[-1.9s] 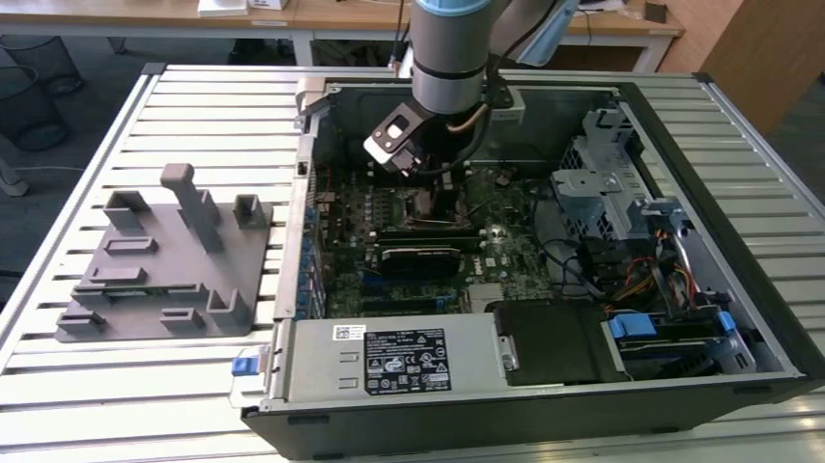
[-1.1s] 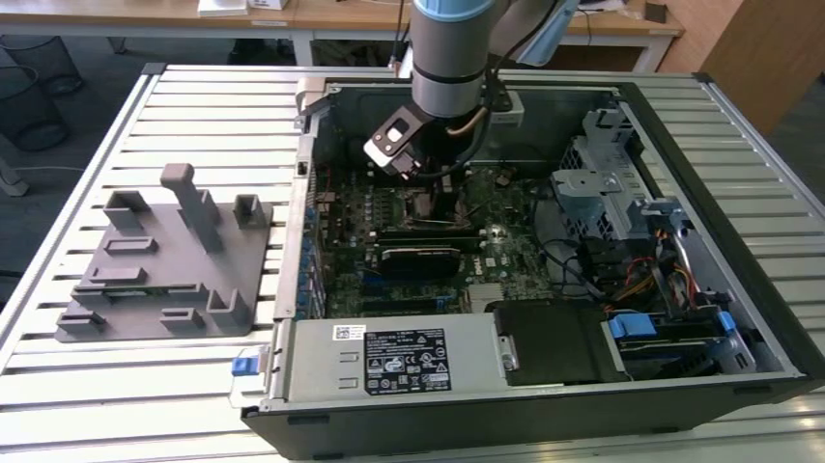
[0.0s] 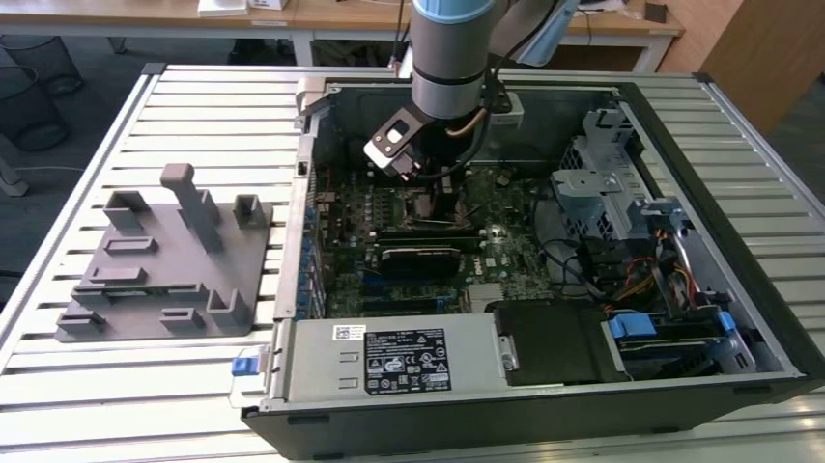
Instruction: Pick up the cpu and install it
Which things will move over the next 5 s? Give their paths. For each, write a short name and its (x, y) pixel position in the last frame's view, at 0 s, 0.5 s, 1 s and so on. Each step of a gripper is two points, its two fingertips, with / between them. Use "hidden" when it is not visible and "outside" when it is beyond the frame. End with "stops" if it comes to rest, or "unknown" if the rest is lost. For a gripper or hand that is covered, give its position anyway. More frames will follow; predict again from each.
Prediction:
gripper: (436, 226)/(432, 204) (436, 227)/(432, 202) (437, 229)/(432, 200) (437, 226)/(432, 197) (437, 221)/(433, 198) (436, 215)/(434, 202) (435, 208)/(435, 207) stops

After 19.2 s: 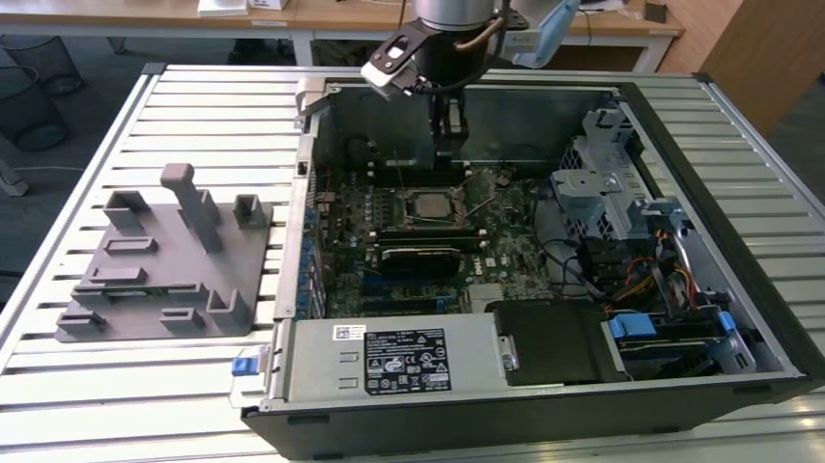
gripper: (440, 177)/(440, 177) (440, 174)/(440, 174) (441, 171)/(441, 171) (444, 171)/(444, 170) (458, 170)/(458, 170) (469, 170)/(469, 170) (479, 172)/(479, 172) (485, 176)/(485, 176) (498, 179)/(497, 179) (502, 182)/(502, 181) (506, 184)/(506, 184)

